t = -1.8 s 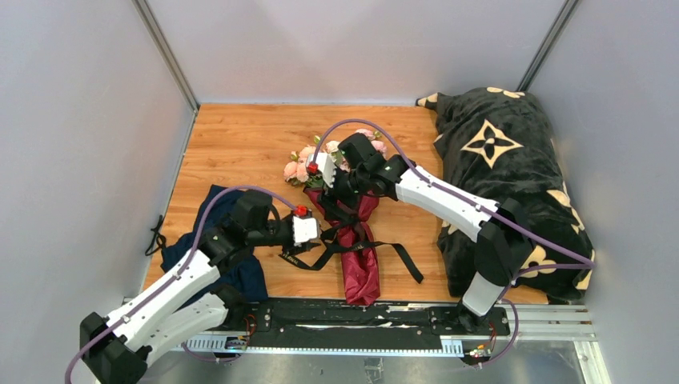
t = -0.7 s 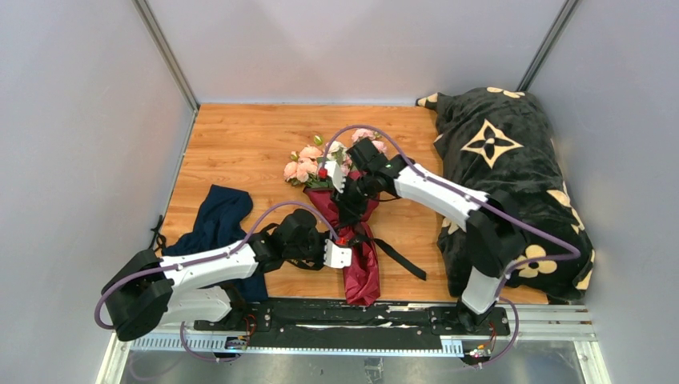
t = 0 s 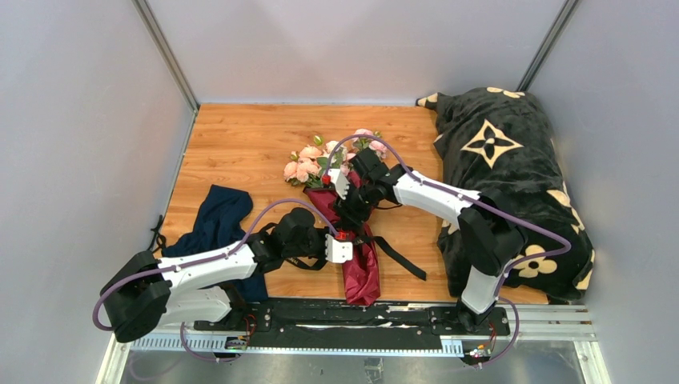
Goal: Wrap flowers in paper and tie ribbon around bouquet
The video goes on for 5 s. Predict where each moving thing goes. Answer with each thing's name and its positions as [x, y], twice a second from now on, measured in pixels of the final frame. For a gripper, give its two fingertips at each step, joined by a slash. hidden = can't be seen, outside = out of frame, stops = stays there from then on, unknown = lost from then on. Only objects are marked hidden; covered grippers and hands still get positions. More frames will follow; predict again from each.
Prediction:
black ribbon: [356, 244] [356, 244] [355, 242] [348, 243] stops
robot's left gripper: [339, 239]/[339, 239] [339, 239]/[339, 239] [339, 238]/[339, 238] [334, 222]/[334, 222] [336, 222]/[336, 222] [332, 225]/[332, 225] [332, 224]/[332, 224] stops
robot's right gripper: [343, 228]/[346, 219] [342, 222]/[344, 216] [341, 215]/[341, 215] [343, 217]/[343, 217] [338, 221]/[338, 221] [344, 201]/[346, 199] [338, 219]/[338, 219] [334, 230]/[336, 228] [329, 231]/[331, 226] [328, 231]/[329, 230] [333, 227]/[333, 227]

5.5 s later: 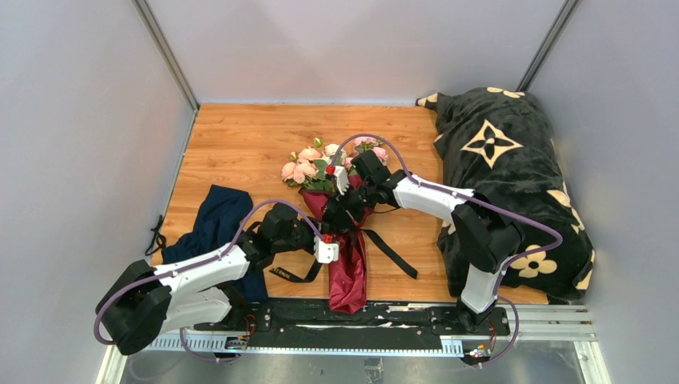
robot's left gripper: [333, 223]/[332, 234] [335, 220]/[334, 232] [337, 224]/[337, 224] [332, 224]/[332, 224] [329, 225]/[329, 225] [331, 222]/[331, 222] [330, 223]/[330, 223] [329, 216]/[331, 237] [331, 216]/[333, 241] [331, 223]/[331, 224] [331, 215]/[331, 215]
robot's right gripper: [334, 228]/[334, 228] [335, 230]/[335, 230] [336, 231]/[336, 231] [337, 223]/[338, 222] [338, 222]/[338, 222] [341, 225]/[344, 218] [332, 232]/[333, 223] [333, 227]/[333, 227] [334, 228]/[334, 228] [333, 227]/[333, 227] [338, 235]/[340, 229]

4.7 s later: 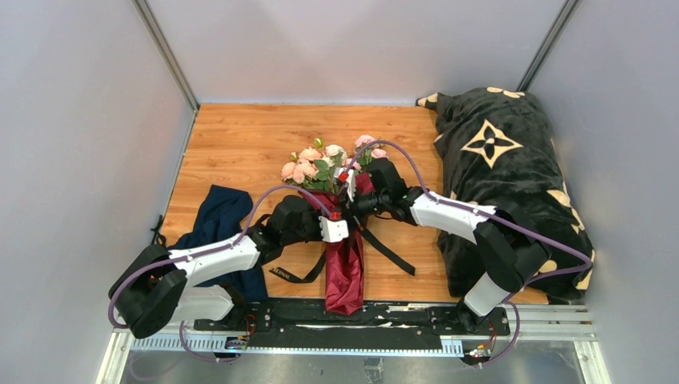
robot's left gripper: [330, 219]/[330, 219] [330, 216]/[330, 216] [331, 216]/[331, 216] [331, 219]/[331, 219] [330, 218]/[330, 218] [325, 207]/[328, 227] [310, 201]/[311, 229] [311, 203]/[311, 208] [298, 230]/[298, 230] [293, 239]/[293, 239] [293, 233]/[293, 233]
robot's right gripper: [333, 227]/[333, 227] [344, 230]/[346, 221] [333, 223]/[333, 223] [330, 224]/[332, 221] [327, 227]/[328, 225] [331, 219]/[331, 219] [334, 218]/[334, 218] [335, 217]/[335, 217] [370, 229]/[370, 229] [400, 233]/[400, 233] [407, 235]/[407, 235]

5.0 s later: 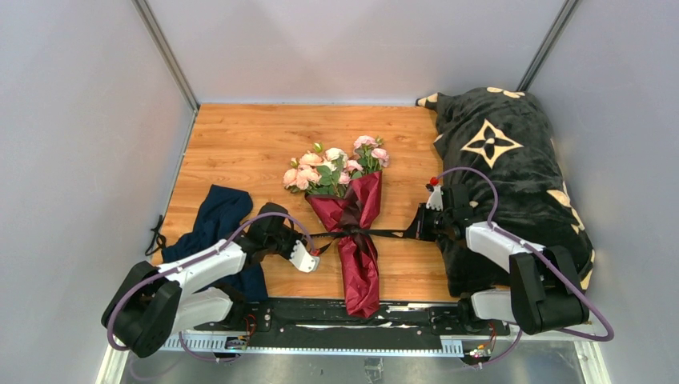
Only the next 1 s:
robot's left gripper: [293, 234]/[293, 234] [288, 214]/[282, 243] [237, 184]/[263, 211]
robot's right gripper: [407, 235]/[407, 235] [399, 226]/[416, 226] [444, 196]/[475, 198]

